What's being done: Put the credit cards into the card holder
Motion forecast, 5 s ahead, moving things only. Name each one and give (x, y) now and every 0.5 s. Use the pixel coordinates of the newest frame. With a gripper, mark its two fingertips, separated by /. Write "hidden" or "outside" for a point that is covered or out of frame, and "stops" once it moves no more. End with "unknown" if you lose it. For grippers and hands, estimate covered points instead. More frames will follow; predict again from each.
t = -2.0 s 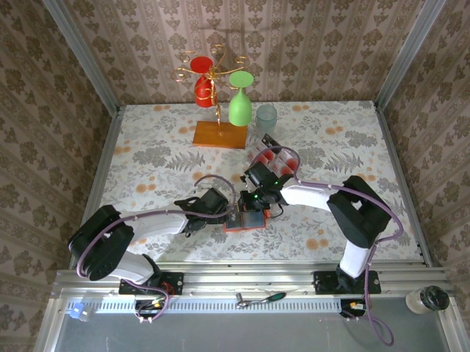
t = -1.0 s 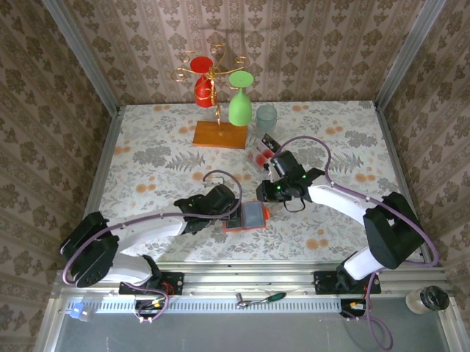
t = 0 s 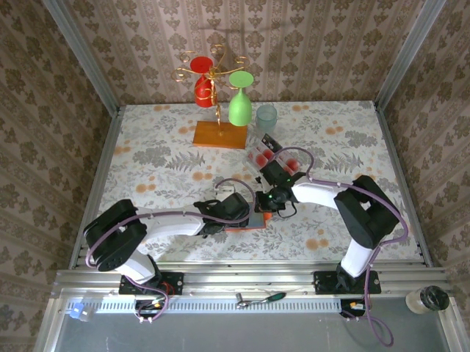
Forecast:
robot's left gripper: (216, 211)/(242, 212) (218, 209)/(244, 211) (217, 212)/(240, 214) (218, 213)/(239, 214) (218, 213)/(239, 215) (218, 213)/(239, 215) (218, 213)/(239, 215) (218, 213)/(239, 215) (218, 213)/(239, 215) (209, 208)/(234, 209) (192, 205)/(218, 203)
robot's right gripper: (256, 209)/(258, 209) (251, 210)/(253, 210) (250, 210)/(252, 210) (247, 204)/(255, 204) (247, 208)/(255, 209) (245, 207)/(252, 208) (246, 205)/(253, 206) (249, 210)/(256, 211) (247, 210)/(254, 211) (242, 206)/(248, 207) (226, 206)/(233, 207)

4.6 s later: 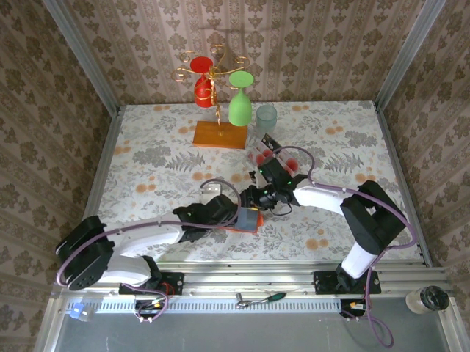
robot's left gripper: (206, 207)/(231, 208) (191, 205)/(217, 203) (188, 208)/(214, 206) (201, 199)/(227, 200) (204, 203)/(230, 206) (202, 205)/(228, 208) (200, 203)/(227, 205) stops
robot's right gripper: (239, 205)/(245, 206) (225, 207)/(232, 209) (224, 201)/(231, 202) (256, 209)/(265, 209) (267, 219)/(273, 218) (268, 211)/(275, 210) (271, 154)/(280, 153) (280, 165)/(287, 163) (281, 166)/(287, 164) (281, 166)/(284, 165) (278, 162)/(279, 162)

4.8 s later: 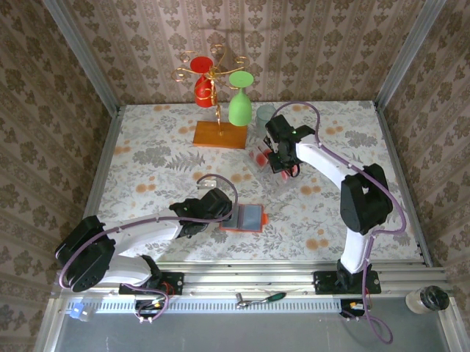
red and white credit card: (283, 172) (278, 171) (279, 189) (280, 193) (273, 197) (262, 207) (257, 211) (255, 212) (253, 213) stops
robot's left gripper: (198, 203)/(225, 204) (201, 206)/(227, 209) (210, 214)/(236, 216) (217, 217)/(243, 219) (213, 207)/(240, 207) (206, 211)/(233, 213) (207, 215)/(233, 217) (204, 219)/(230, 221) stops
robot's right gripper: (281, 165)/(281, 165) (275, 157)/(275, 157) (282, 184)/(283, 184) (284, 186)/(285, 186) (277, 190)/(277, 190) (264, 203)/(264, 203) (261, 207)/(261, 207) (258, 207)/(258, 207) (256, 209)/(256, 209) stops

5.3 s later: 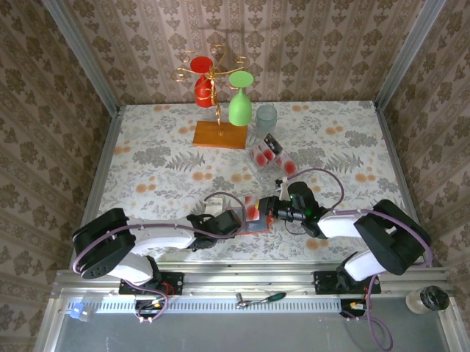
red and white credit card: (252, 208) (251, 210) (250, 212) (249, 213) (248, 214) (248, 214) (248, 217) stops
robot's right gripper: (256, 204)/(256, 205) (255, 207)/(256, 207) (254, 208)/(254, 208) (252, 208)/(253, 208) (252, 209)/(252, 209) (252, 210)/(252, 210) (252, 213)/(252, 213) (251, 213)/(252, 213) stops

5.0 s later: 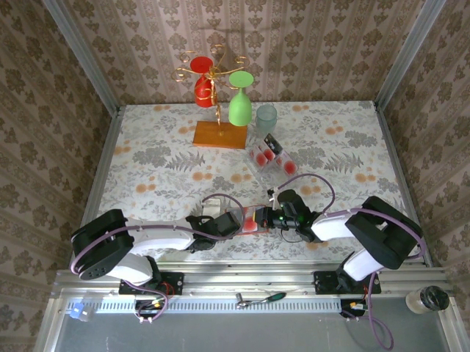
red and white credit card: (250, 219) (248, 219) (248, 219) (246, 220) (243, 220) (240, 220) (235, 219) (235, 219) (234, 220) stops
robot's left gripper: (200, 221)/(227, 222) (200, 221)/(227, 222) (201, 221)/(227, 222) (201, 221)/(226, 222) (198, 221)/(224, 221) (199, 221)/(225, 221) (194, 213)/(221, 211) (186, 220)/(213, 219) (188, 220)/(214, 221) (189, 219)/(215, 220) (187, 217)/(213, 216)
robot's right gripper: (254, 216)/(254, 216) (252, 216)/(252, 216) (248, 216)/(254, 216) (250, 213)/(258, 213) (254, 215)/(256, 215) (248, 217)/(249, 217) (247, 214)/(248, 214) (244, 215)/(245, 215) (242, 218)/(243, 218) (237, 217)/(238, 217) (235, 214)/(236, 214)

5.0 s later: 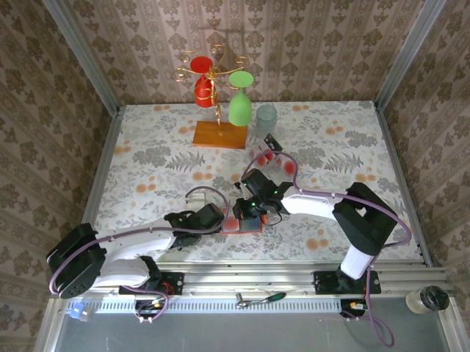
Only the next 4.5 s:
robot's left gripper: (187, 217)/(213, 216) (186, 221)/(212, 222) (188, 220)/(214, 221) (189, 219)/(215, 220) (189, 219)/(215, 220) (190, 219)/(216, 220) (186, 214)/(213, 213) (179, 218)/(205, 215) (186, 212)/(213, 211) (197, 207)/(223, 206)
robot's right gripper: (235, 215)/(236, 214) (236, 218)/(237, 218) (237, 224)/(237, 223) (235, 223)/(235, 223) (238, 220)/(239, 220) (239, 223)/(239, 223) (237, 224)/(238, 224) (236, 223)/(239, 223) (246, 206)/(254, 205) (257, 215)/(269, 213)

